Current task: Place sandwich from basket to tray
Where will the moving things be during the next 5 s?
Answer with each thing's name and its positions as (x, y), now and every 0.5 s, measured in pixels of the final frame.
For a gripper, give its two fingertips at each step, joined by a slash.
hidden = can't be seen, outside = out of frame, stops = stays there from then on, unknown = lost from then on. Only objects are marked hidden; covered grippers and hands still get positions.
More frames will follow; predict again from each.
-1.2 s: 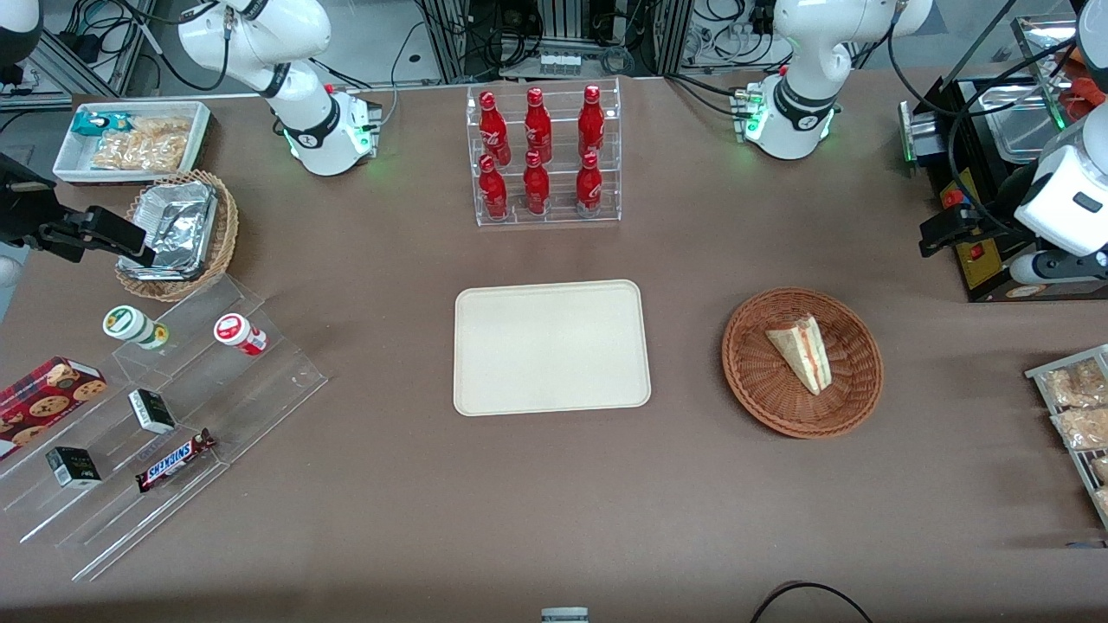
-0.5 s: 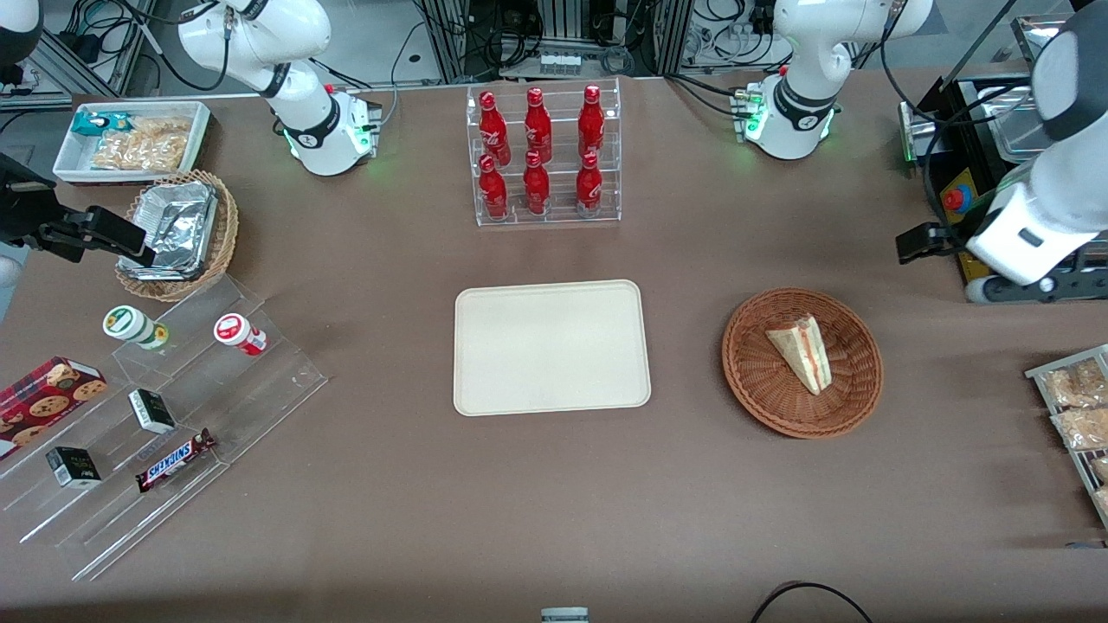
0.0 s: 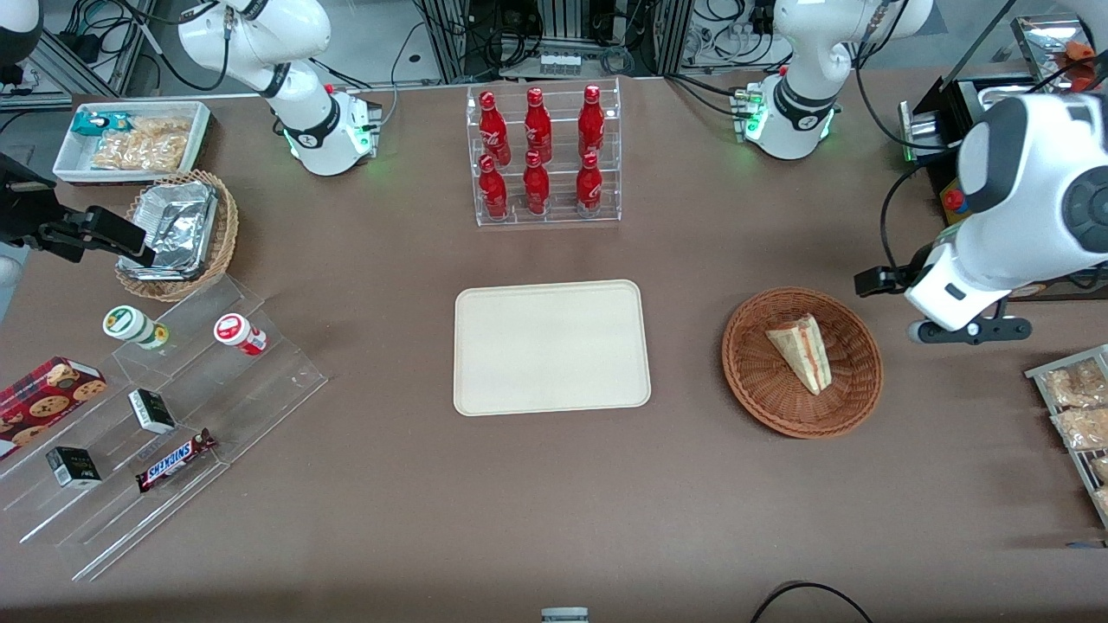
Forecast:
wrapped triangular sandwich: (802, 353) (802, 353) (802, 353) (802, 353) (802, 353) (802, 353) (802, 356) (789, 356) (742, 347) (694, 339) (629, 337)
gripper: (864, 291)/(925, 287) (834, 316)/(887, 307) (801, 324)/(849, 310) (798, 332)/(841, 312) (790, 338)/(829, 315) (784, 339)/(822, 315) (783, 346)/(811, 328) (794, 345)/(801, 341) (785, 320)/(793, 317) (711, 304)/(719, 304) (627, 309)/(634, 309)

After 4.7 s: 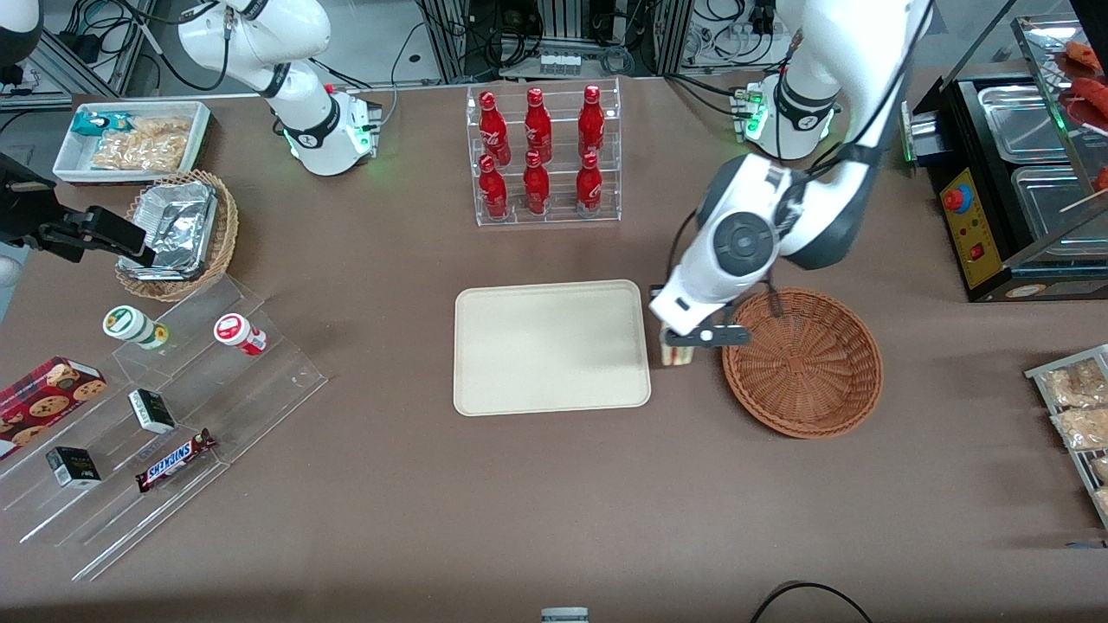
wrapped triangular sandwich: (677, 336) (605, 337) (560, 335) (547, 341) stops
gripper: (680, 304)/(687, 304) (603, 308)/(610, 308) (555, 311)/(562, 310) (540, 321)/(547, 320) (535, 327)/(552, 324) (518, 319)/(565, 310) (574, 322)/(624, 309) (678, 322)/(733, 314) (763, 292)/(824, 287) (860, 245)/(928, 238) (931, 232)/(1002, 227)

